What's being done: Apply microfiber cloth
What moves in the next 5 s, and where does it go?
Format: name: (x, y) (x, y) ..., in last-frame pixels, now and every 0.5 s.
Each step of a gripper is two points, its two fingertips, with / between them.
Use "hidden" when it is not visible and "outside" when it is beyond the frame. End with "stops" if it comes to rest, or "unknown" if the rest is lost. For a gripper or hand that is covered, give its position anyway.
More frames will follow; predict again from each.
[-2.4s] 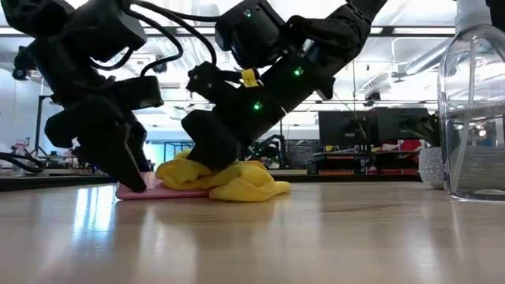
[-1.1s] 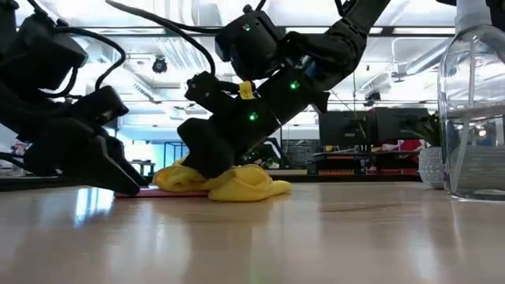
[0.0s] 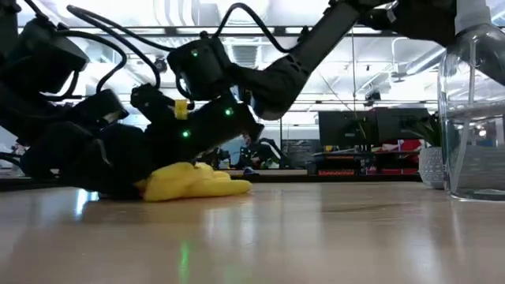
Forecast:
yellow microfiber cloth: (188, 182) (191, 182) (187, 181) (184, 180) (206, 180) (231, 181) (250, 182) (258, 182) (228, 181) (221, 182) (239, 180)
right gripper: (126, 189)/(129, 186) (147, 185)/(150, 182) (138, 184)/(141, 181) (131, 181)/(135, 178) (162, 181)/(166, 177) (193, 183)/(196, 180) (210, 190)/(212, 185) (214, 194)/(217, 188) (175, 186)/(179, 183) (169, 186)/(173, 183) (202, 182)/(207, 179)

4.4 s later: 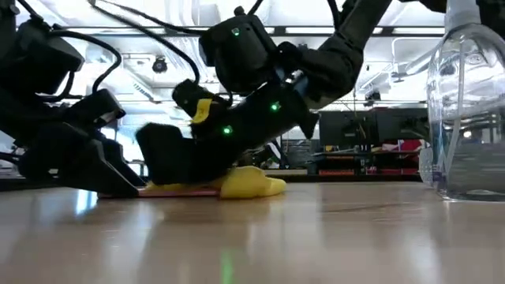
yellow microfiber cloth: (217, 182) (235, 182) (253, 172) (263, 166) (253, 171) (251, 172) (251, 172) (251, 172) (274, 171) (280, 171) (280, 171)
left gripper: (135, 195)/(144, 187) (135, 195)/(144, 187) (137, 184)/(143, 179) (144, 163)/(147, 160) (147, 174)/(150, 171) (145, 185)/(149, 182) (145, 187)/(149, 185) stops
right gripper: (164, 186)/(168, 183) (187, 187)/(191, 184) (261, 164)/(273, 161) (299, 143)/(329, 145) (237, 104)/(256, 97) (183, 177)/(190, 159) (174, 187)/(176, 165) (186, 179)/(181, 157) (262, 178)/(253, 162) (230, 193)/(220, 176) (204, 195)/(195, 174)

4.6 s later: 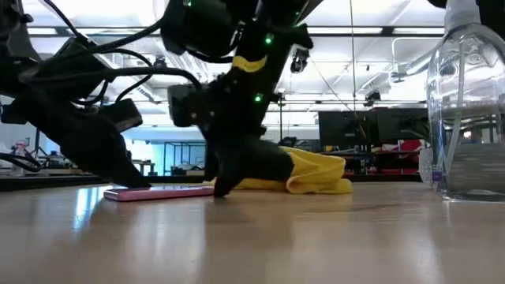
pink smartphone: (166, 192) (162, 184) (157, 176) (175, 163) (189, 156) (197, 163) (203, 179) (208, 195) (218, 201) (210, 201) (213, 202)
left gripper: (146, 188)/(150, 185) (141, 188)/(148, 184) (136, 188)/(147, 183) (120, 191)/(137, 191) (120, 169)/(138, 170) (125, 163)/(143, 164) (134, 168)/(151, 168) (143, 173)/(159, 172) (165, 190)/(178, 183) (175, 180)/(185, 172) (176, 186)/(184, 179)
right gripper: (218, 196)/(208, 180) (200, 194)/(192, 172) (182, 192)/(175, 165) (186, 160)/(183, 146) (192, 151)/(198, 143) (198, 151)/(205, 146) (202, 158)/(208, 154) (207, 165)/(211, 161) (234, 164)/(238, 161) (257, 157)/(261, 155) (258, 154)/(262, 152)

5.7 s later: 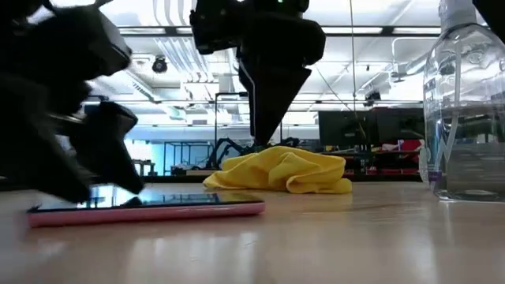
pink smartphone: (148, 210) (140, 212) (140, 212) (140, 212) (142, 212) (149, 210) (153, 210) (151, 210) (155, 210) (165, 209) (175, 207)
yellow microfiber cloth: (280, 171) (280, 171) (280, 171) (281, 173) (252, 153) (226, 155) (248, 169) (223, 166) (269, 178) (318, 180) (367, 183)
left gripper: (84, 199)/(139, 190) (80, 202)/(128, 199) (82, 203)/(125, 200) (82, 203)/(122, 200) (84, 203)/(122, 200) (92, 202)/(127, 200) (96, 203)/(128, 200) (94, 202)/(127, 200) (98, 202)/(128, 199) (108, 201)/(130, 197) (118, 200)/(133, 196)
right gripper: (259, 148)/(263, 145) (259, 148)/(263, 145) (251, 163)/(254, 161) (264, 182)/(267, 179) (227, 136)/(233, 133) (166, 153)/(174, 149) (183, 192)/(191, 187) (122, 172)/(133, 170) (209, 187)/(217, 183) (237, 189)/(245, 185) (266, 190)/(274, 186)

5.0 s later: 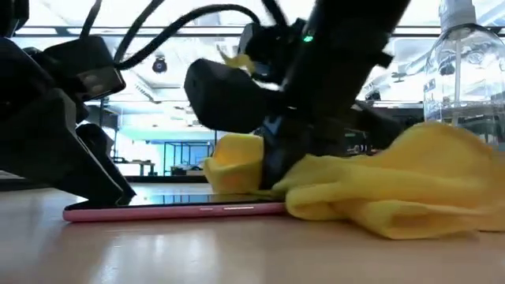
yellow microfiber cloth: (367, 183) (272, 185) (345, 184) (387, 174) (294, 171) (296, 171) (299, 171) stops
left gripper: (118, 200)/(133, 196) (114, 200)/(130, 196) (116, 201)/(132, 196) (115, 201)/(131, 196) (114, 201)/(130, 196) (115, 201)/(130, 196) (117, 202)/(130, 196) (118, 202)/(130, 196) (142, 200)/(152, 193) (166, 198)/(174, 191) (169, 197)/(178, 189)
right gripper: (266, 190)/(274, 186) (117, 186)/(129, 182) (224, 186)/(232, 181) (303, 159)/(309, 155) (272, 160)/(276, 157) (270, 145)/(274, 142) (267, 130)/(271, 127) (264, 115)/(268, 112) (253, 161)/(253, 144) (241, 206)/(238, 175) (228, 208)/(221, 177)

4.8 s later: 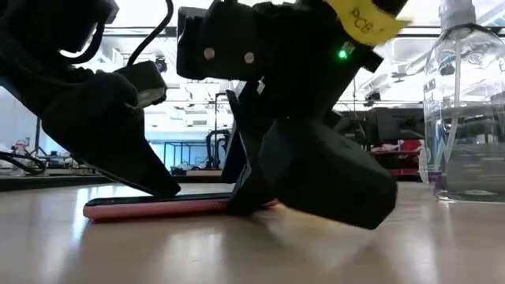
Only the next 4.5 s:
pink smartphone: (181, 206) (170, 196) (136, 187) (133, 201) (112, 210) (88, 200) (71, 181) (54, 162) (52, 170) (93, 217)
left gripper: (170, 197)/(178, 190) (166, 196)/(177, 189) (151, 177)/(158, 172) (140, 192)/(149, 186) (126, 198)/(137, 193) (100, 198)/(124, 192) (68, 195)/(111, 189) (36, 193)/(99, 185) (36, 200)/(101, 189) (44, 211)/(108, 198)
right gripper: (234, 212)/(226, 181) (219, 202)/(213, 172) (200, 185)/(202, 152) (221, 205)/(219, 179) (187, 216)/(204, 202) (145, 204)/(176, 200) (123, 182)/(154, 183) (101, 161)/(133, 166) (96, 160)/(129, 164) (122, 194)/(151, 192)

